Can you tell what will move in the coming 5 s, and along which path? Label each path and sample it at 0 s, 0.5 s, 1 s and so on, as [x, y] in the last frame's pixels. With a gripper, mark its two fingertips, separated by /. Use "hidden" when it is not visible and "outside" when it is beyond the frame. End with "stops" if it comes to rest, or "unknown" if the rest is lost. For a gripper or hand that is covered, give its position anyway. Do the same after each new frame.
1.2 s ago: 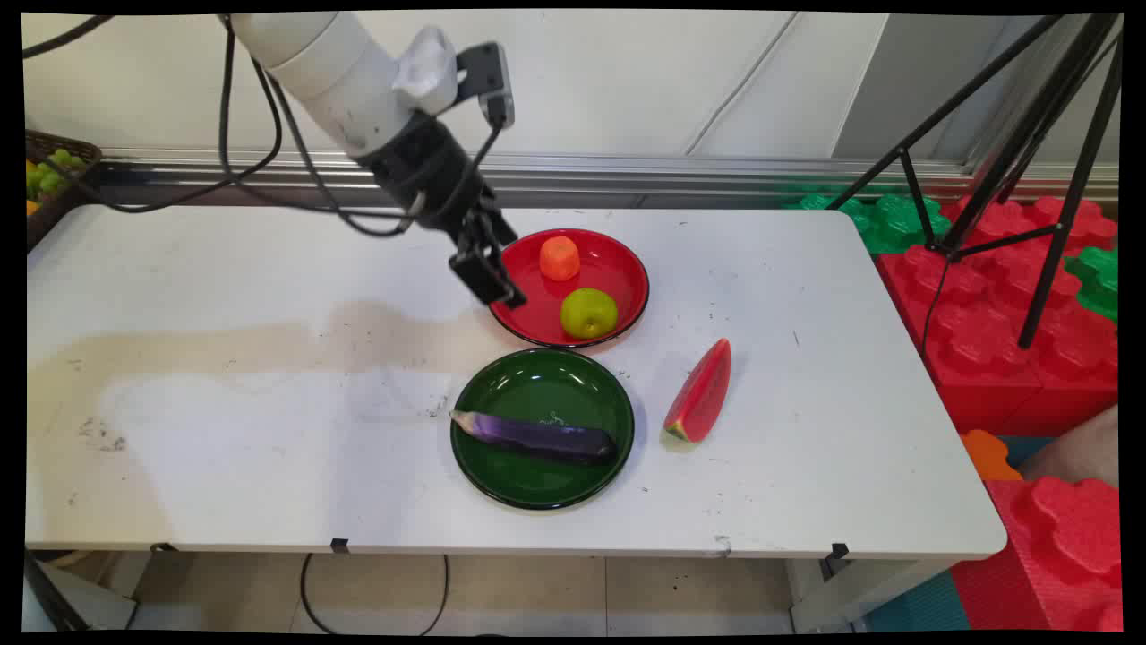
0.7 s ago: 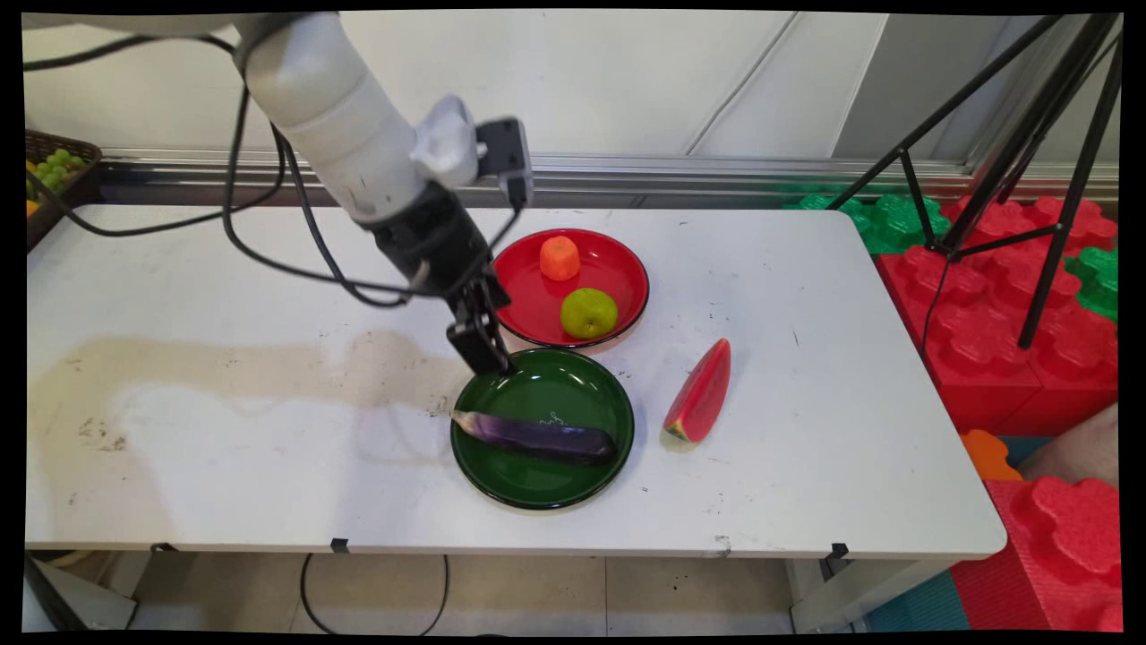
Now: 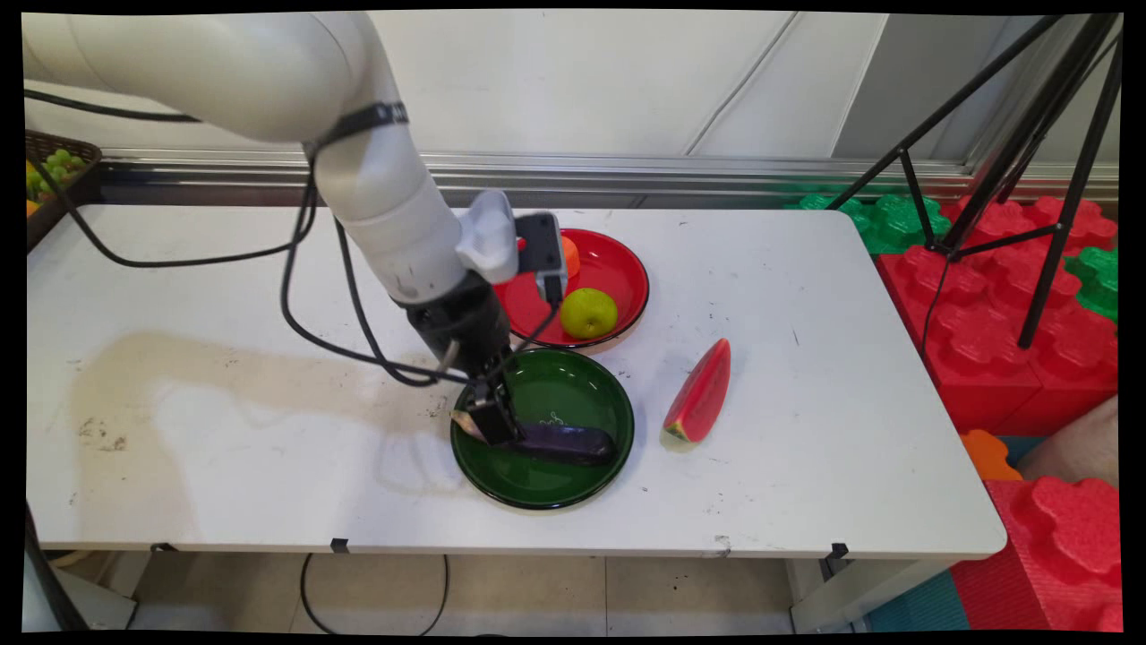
purple eggplant: [535, 437] [535, 437] [535, 437] [535, 438] [532, 422] [515, 367] [470, 293] [410, 275] [381, 278] [380, 294] [390, 306]
robot gripper: [507, 441]/[505, 378] [519, 459]/[519, 397] [530, 469]/[531, 410] [535, 460]/[537, 421] [533, 438]/[535, 409] [517, 383]/[520, 354] [475, 309]/[478, 280] [420, 290]/[424, 262] [391, 291]/[396, 265] [388, 307]/[393, 282] [398, 318]/[403, 294]

